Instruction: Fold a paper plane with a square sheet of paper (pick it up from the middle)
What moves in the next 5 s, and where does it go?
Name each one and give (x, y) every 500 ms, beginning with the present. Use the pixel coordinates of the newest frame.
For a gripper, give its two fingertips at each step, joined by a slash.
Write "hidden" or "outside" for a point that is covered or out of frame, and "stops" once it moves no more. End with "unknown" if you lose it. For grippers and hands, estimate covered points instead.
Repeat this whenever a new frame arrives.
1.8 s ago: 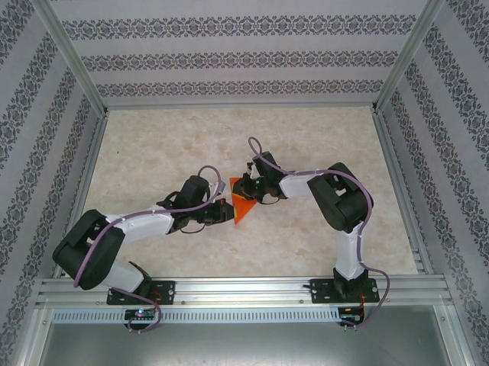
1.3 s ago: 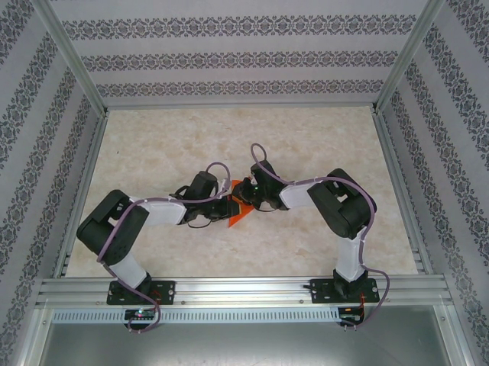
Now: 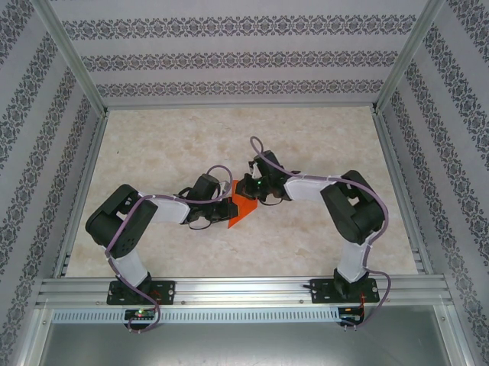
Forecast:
robot's left gripper: (237, 214)/(238, 214) (237, 215)/(237, 215) (237, 215)/(237, 215) (237, 215)/(237, 215) (237, 215)/(238, 215) (237, 215)/(238, 215) (237, 215)/(238, 215) (237, 216)/(238, 216) (242, 205)/(243, 205) (242, 208)/(243, 207) (240, 212)/(240, 212)
robot's right gripper: (236, 192)/(236, 192) (240, 192)/(240, 192) (250, 176)/(251, 177) (252, 170)/(253, 171) (240, 196)/(240, 196) (254, 184)/(255, 185) (253, 178)/(255, 179) (242, 197)/(242, 197) stops

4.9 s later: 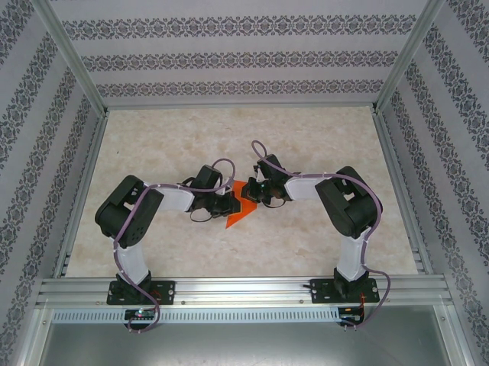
robot's left gripper: (240, 211)/(241, 211) (237, 218)/(238, 217) (234, 226)/(234, 226) (226, 237)/(227, 237) (225, 203)/(227, 202) (227, 202)/(231, 201) (226, 206)/(230, 205) (227, 206)/(231, 205) (227, 206)/(230, 206) stops
robot's right gripper: (241, 197)/(241, 197) (240, 197)/(240, 197) (239, 198)/(239, 198) (238, 198)/(238, 198) (238, 192)/(242, 194) (251, 197)/(258, 200) (248, 206)/(256, 210) stops

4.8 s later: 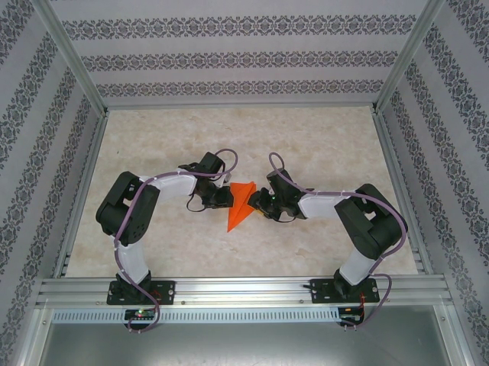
orange folded paper: (241, 202) (241, 203) (241, 203) (242, 204) (242, 203) (245, 200) (269, 188) (270, 200) (247, 210) stops
robot's left gripper: (228, 207)/(231, 207) (230, 210)/(233, 209) (230, 210)/(233, 209) (230, 210)/(233, 209) (230, 210)/(233, 209) (228, 211)/(231, 210) (201, 186)/(206, 185) (162, 193)/(171, 188) (162, 198)/(174, 193) (202, 212)/(213, 209) (222, 219)/(234, 217)
robot's right gripper: (248, 205)/(254, 209) (247, 201)/(254, 206) (245, 199)/(252, 206) (239, 203)/(247, 210) (238, 201)/(242, 204) (239, 202)/(240, 203) (265, 176)/(266, 176) (266, 200)/(268, 199) (227, 213)/(242, 207) (262, 210)/(262, 210) (253, 214)/(253, 214)

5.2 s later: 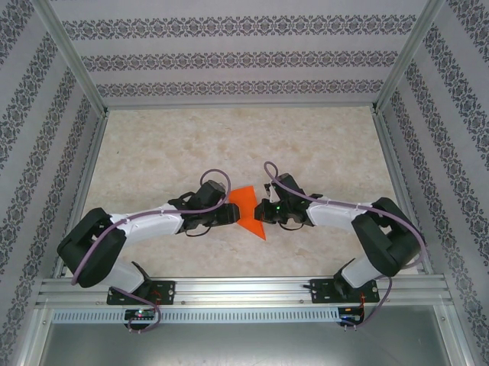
robot's left gripper: (224, 218)/(237, 215) (225, 217)/(239, 214) (232, 215)/(245, 211) (237, 214)/(248, 210) (243, 212)/(252, 208) (249, 208)/(253, 207) (250, 207)/(250, 207) stops
robot's right gripper: (254, 216)/(254, 216) (255, 216)/(256, 216) (256, 215)/(257, 216) (256, 215)/(257, 216) (256, 215)/(257, 216) (256, 214)/(258, 215) (255, 212)/(259, 214) (258, 201)/(266, 201) (259, 224)/(269, 219) (248, 226)/(257, 218) (248, 224)/(254, 218)

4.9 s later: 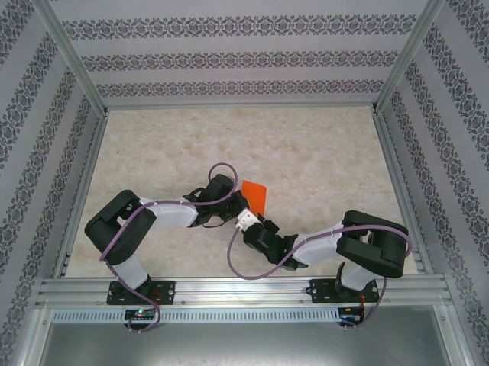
robot's left gripper: (248, 207)/(248, 207) (247, 207)/(248, 207) (247, 206)/(248, 206) (234, 206)/(244, 199) (222, 202)/(232, 194) (221, 204)/(231, 196) (221, 207)/(232, 200) (226, 207)/(235, 201) (244, 201)/(250, 198) (256, 201)/(261, 198) (258, 202)/(263, 199)
robot's right gripper: (247, 224)/(253, 218) (251, 221)/(254, 218) (252, 219)/(252, 219) (252, 222)/(252, 222) (255, 221)/(255, 221) (254, 218)/(254, 218) (255, 218)/(255, 218) (257, 215)/(257, 215) (257, 214)/(257, 214) (257, 213)/(257, 214) (260, 218)/(261, 219)

